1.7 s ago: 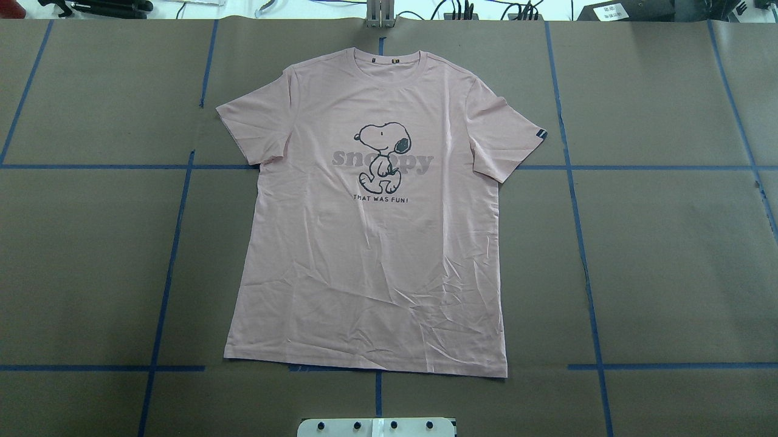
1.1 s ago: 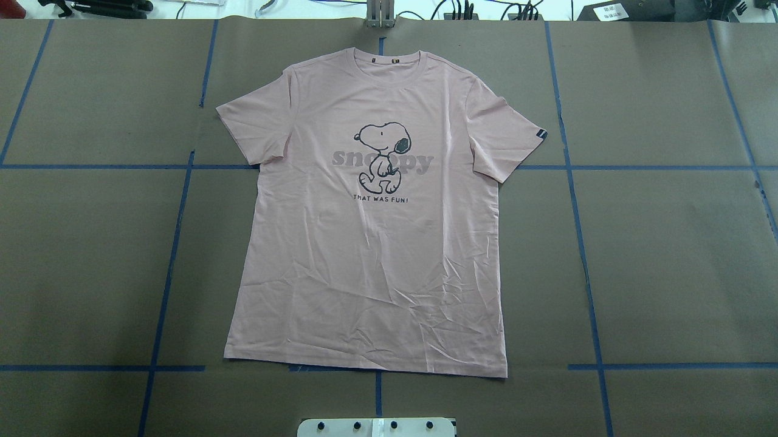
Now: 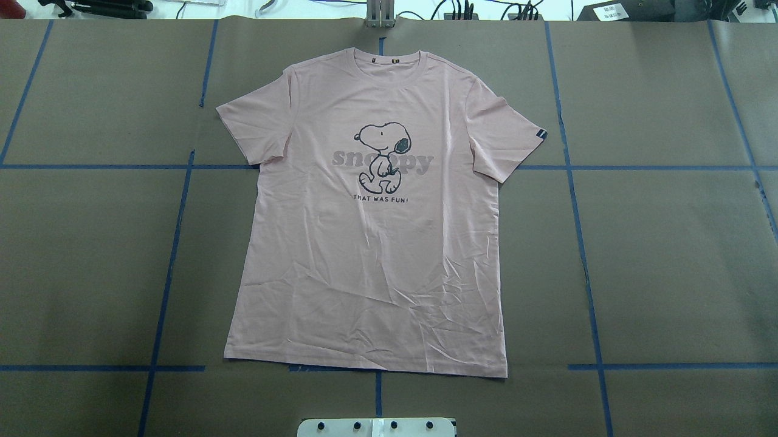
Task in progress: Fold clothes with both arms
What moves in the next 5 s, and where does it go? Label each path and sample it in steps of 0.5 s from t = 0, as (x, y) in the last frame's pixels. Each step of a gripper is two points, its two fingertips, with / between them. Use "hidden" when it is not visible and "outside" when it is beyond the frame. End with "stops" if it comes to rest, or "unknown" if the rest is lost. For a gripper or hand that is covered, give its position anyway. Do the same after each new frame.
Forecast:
robot's left gripper: outside outside outside outside outside outside outside outside outside outside (72, 101)/(111, 107)
robot's right gripper: outside (665, 136)/(708, 138) (539, 127)/(577, 137) (521, 118)/(553, 130) (525, 124)/(554, 134) (533, 129)/(546, 134) (519, 120)/(521, 121) (471, 114)/(472, 115) (445, 127)/(453, 129) (425, 123)/(461, 129) (452, 131)/(495, 139)

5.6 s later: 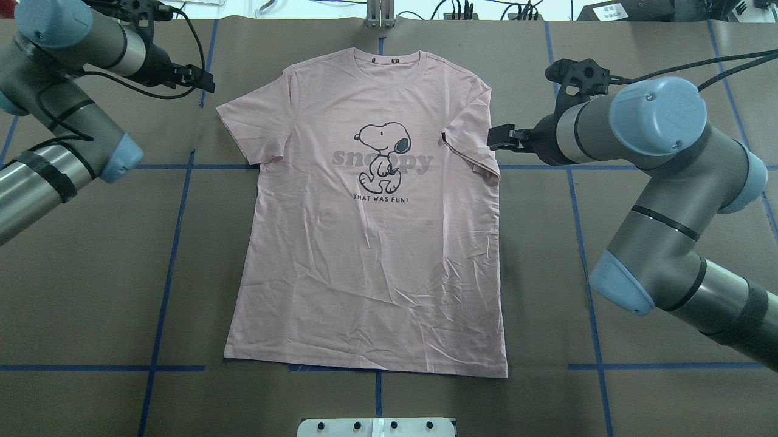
robot's left gripper: (178, 87)/(213, 91) (205, 102)/(232, 106) (213, 109)/(229, 112) (232, 103)/(233, 103) (283, 107)/(283, 107) (303, 98)/(304, 98) (314, 102)/(315, 102) (325, 107)/(334, 105) (340, 140)/(361, 133) (320, 179)/(347, 170) (303, 198)/(332, 189)
robot's right gripper: (493, 145)/(538, 153) (497, 146)/(543, 154) (498, 147)/(544, 155) (498, 147)/(543, 155) (500, 150)/(545, 158) (500, 152)/(545, 160) (499, 153)/(544, 160) (497, 153)/(541, 161) (468, 194)/(510, 214) (459, 305)/(499, 331) (485, 353)/(522, 378)

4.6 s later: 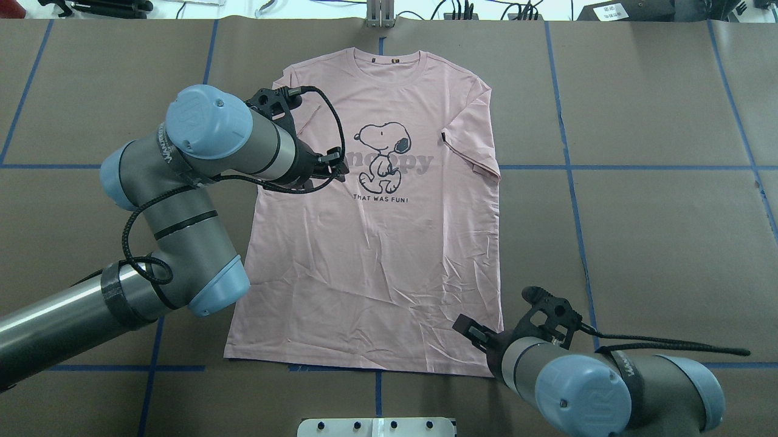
robot's left gripper: (315, 185)/(343, 176) (302, 199)/(331, 190) (302, 200)/(332, 191) (299, 201)/(328, 192) (298, 201)/(328, 192) (290, 205)/(321, 196) (261, 232)/(292, 221) (232, 302)/(263, 290) (219, 338)/(250, 325) (220, 354)/(249, 343) (222, 366)/(249, 356)
robot's right gripper: (463, 322)/(503, 349) (489, 357)/(524, 381) (489, 362)/(521, 385) (489, 364)/(519, 386) (493, 368)/(511, 381) (500, 372)/(501, 372) (500, 364)/(500, 364) (505, 364)/(505, 365) stops

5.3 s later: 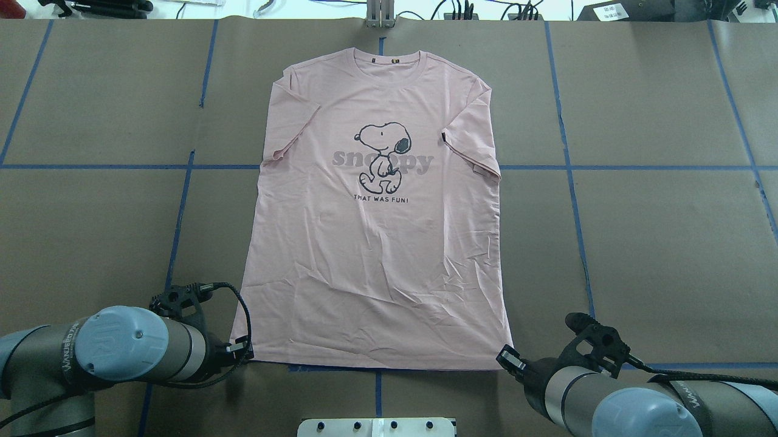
pink Snoopy T-shirt: (376, 217) (376, 217) (376, 217) (380, 226) (387, 238) (391, 238) (389, 204) (388, 183) (389, 172) (388, 163) (388, 160)
robot's left gripper: (222, 368)/(248, 359) (228, 366)/(244, 361) (240, 363)/(240, 363) (244, 370)/(244, 369) (251, 402)/(252, 401) (251, 368)/(252, 368) (274, 280)/(274, 280) (273, 190)/(273, 190) (266, 158)/(266, 158) (254, 131)/(255, 131) (270, 117)/(270, 117)
robot's right gripper: (511, 366)/(511, 366) (511, 366)/(512, 366) (512, 366)/(512, 366) (522, 375)/(523, 376) (546, 382)/(546, 383) (533, 324)/(534, 324) (504, 233)/(505, 233) (509, 156)/(509, 156) (526, 124)/(526, 125) (516, 90)/(517, 91) (500, 83)/(500, 83)

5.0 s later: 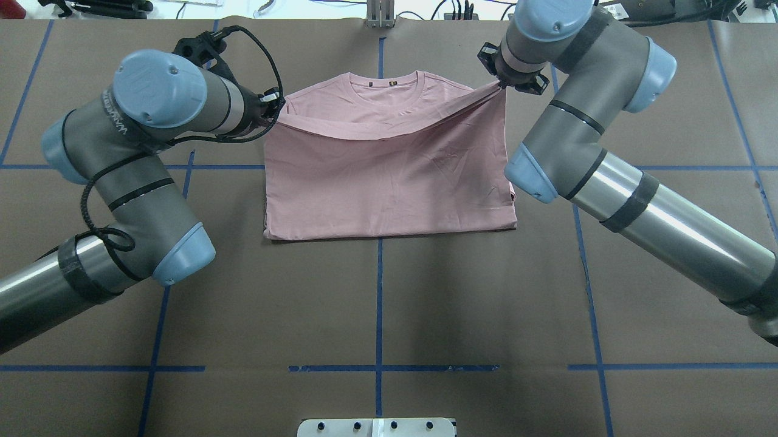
robot's left gripper: (270, 116)/(271, 116) (270, 111)/(270, 110) (275, 110)/(275, 110) (276, 110)/(279, 109) (275, 112)/(283, 107) (273, 111)/(281, 106) (275, 110)/(284, 105) stops
robot's right gripper: (499, 83)/(500, 83) (498, 89)/(499, 89) (494, 89)/(494, 89) (487, 92)/(489, 93) (482, 94)/(494, 101) (494, 158)/(514, 170) (503, 198)/(527, 215) (499, 208)/(522, 226) (501, 205)/(524, 222) (503, 205)/(525, 222) (511, 213)/(513, 214)

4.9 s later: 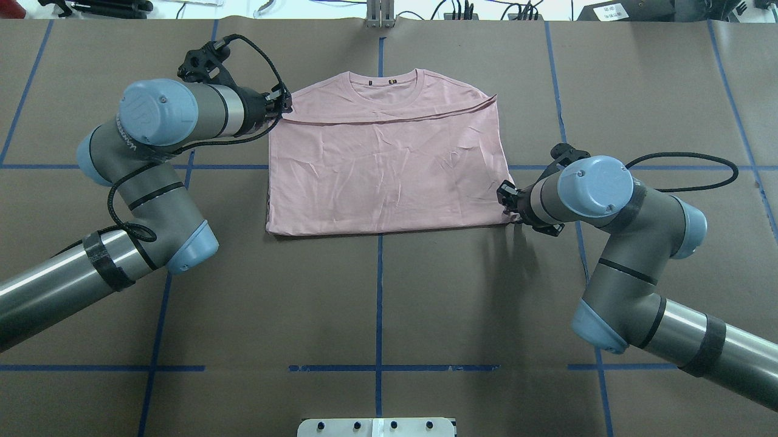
pink Snoopy T-shirt: (388, 158) (391, 162) (412, 188) (433, 236) (452, 280) (452, 280) (452, 280) (452, 280) (452, 280) (422, 256) (388, 229)
robot's left gripper: (281, 114)/(290, 107) (276, 117)/(284, 110) (278, 116)/(287, 110) (282, 123)/(293, 115) (292, 183)/(306, 171) (293, 261)/(311, 249) (295, 273)/(313, 263) (293, 268)/(308, 260) (303, 261)/(303, 261) (280, 215)/(281, 215) (274, 127)/(274, 127)
robot's right gripper: (509, 211)/(516, 216) (510, 212)/(511, 213) (530, 273)/(530, 274) (525, 417)/(526, 417) (514, 401)/(550, 422) (522, 298)/(564, 331) (520, 282)/(560, 312) stops

